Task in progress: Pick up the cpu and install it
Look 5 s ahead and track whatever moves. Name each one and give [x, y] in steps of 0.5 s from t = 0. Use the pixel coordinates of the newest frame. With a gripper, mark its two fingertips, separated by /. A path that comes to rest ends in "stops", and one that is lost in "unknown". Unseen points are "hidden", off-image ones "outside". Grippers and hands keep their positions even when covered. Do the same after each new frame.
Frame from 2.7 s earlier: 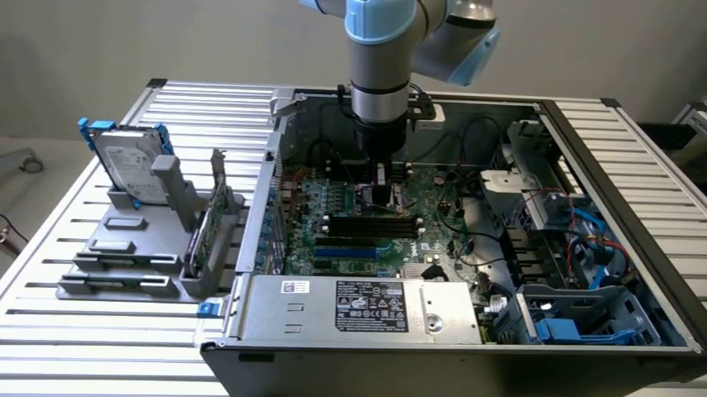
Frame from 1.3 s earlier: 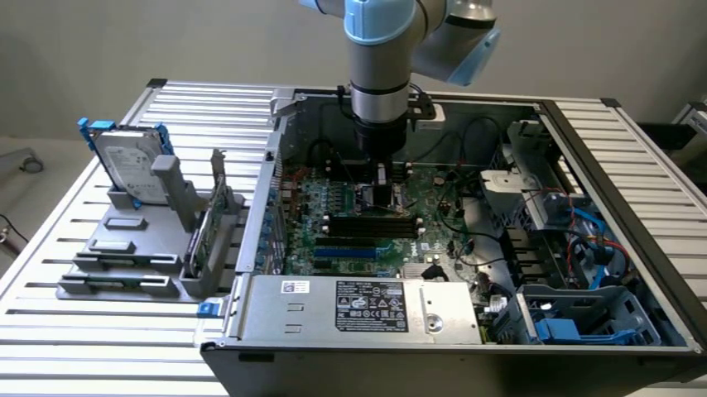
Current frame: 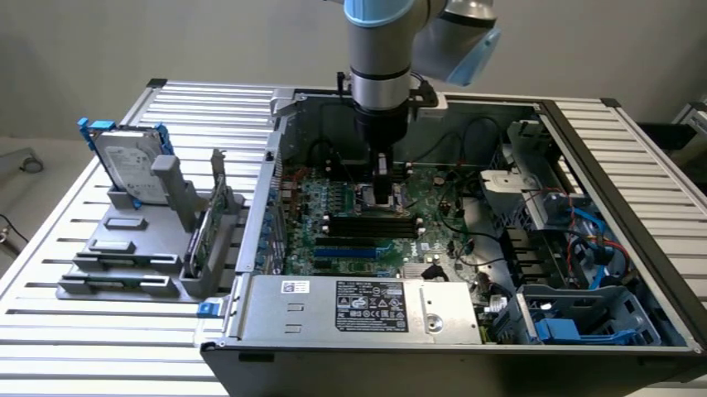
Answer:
gripper: [382, 201]/[380, 179] [381, 196]/[379, 180] [377, 190]/[376, 183] [374, 184]/[374, 183] [370, 182]/[370, 181] [359, 182]/[359, 181] [352, 181]/[352, 181] [352, 181]/[352, 181] [352, 181]/[352, 181] [353, 181]/[353, 181] [365, 180]/[365, 180]

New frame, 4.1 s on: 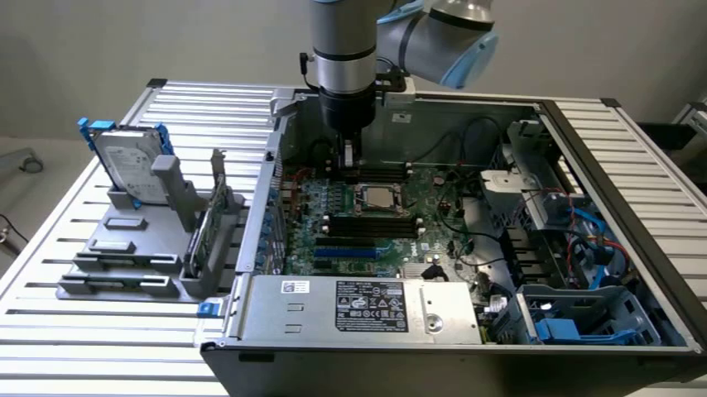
gripper: [352, 181]/[352, 181] [354, 181]/[354, 181] [368, 180]/[368, 179] [382, 175]/[382, 175] [397, 171]/[397, 171] [412, 172]/[412, 172] [426, 173]/[426, 173] [440, 175]/[440, 174] [447, 176]/[447, 176] [447, 180]/[447, 180] [445, 182]/[445, 182]

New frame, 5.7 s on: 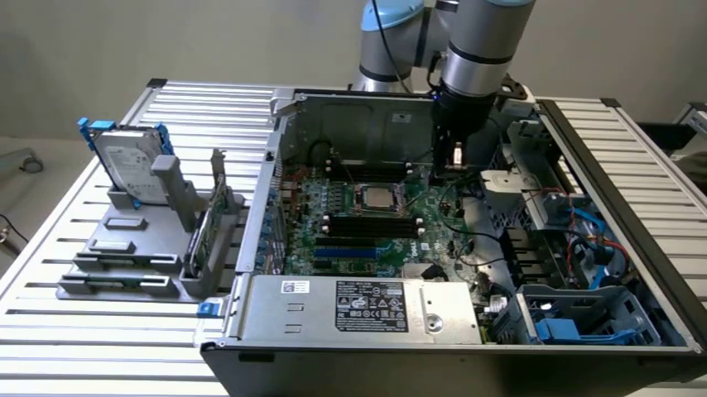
metal CPU socket retention frame: [413, 185] [409, 184] [405, 183] [397, 184] [386, 190] [378, 197] stops
gripper: [436, 182]/[435, 182] [427, 183]/[427, 182] [418, 182]/[418, 182] [409, 182]/[409, 182] [398, 182]/[398, 182] [386, 183]/[386, 183] [373, 184]/[372, 183] [366, 185]/[366, 185] stops

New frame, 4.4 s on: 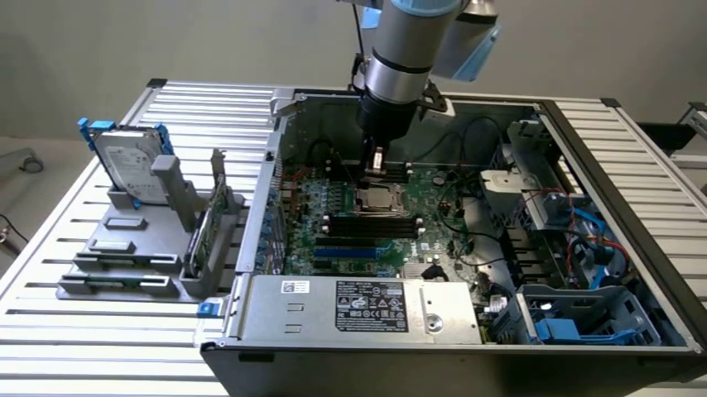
gripper: [362, 186]/[362, 186] [361, 188]/[361, 188] [360, 189]/[360, 189] [359, 191]/[359, 190] [358, 193]/[358, 192] [357, 195]/[357, 195] [357, 196]/[357, 196] [355, 194]/[355, 193] [350, 191]/[350, 190] [340, 189]/[340, 189] [330, 187]/[330, 187]

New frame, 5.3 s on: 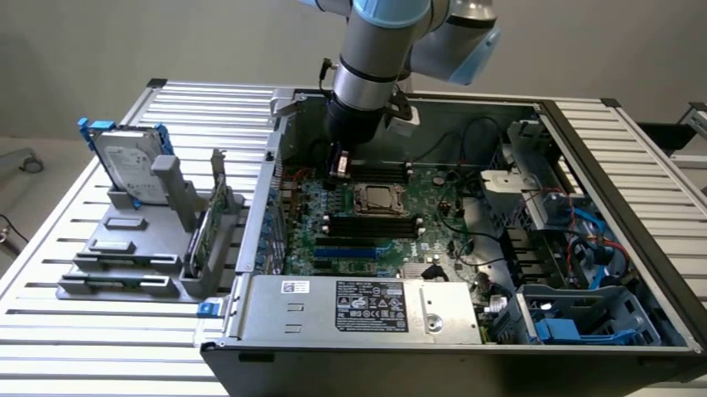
gripper: [330, 187]/[330, 187] [330, 187]/[330, 187] [330, 187]/[330, 187] [326, 187]/[326, 187] [324, 184]/[324, 184] [324, 180]/[324, 180] [324, 176]/[324, 176] [324, 173]/[324, 173] [325, 170]/[326, 170] [327, 167]/[327, 167] [328, 164]/[328, 164]

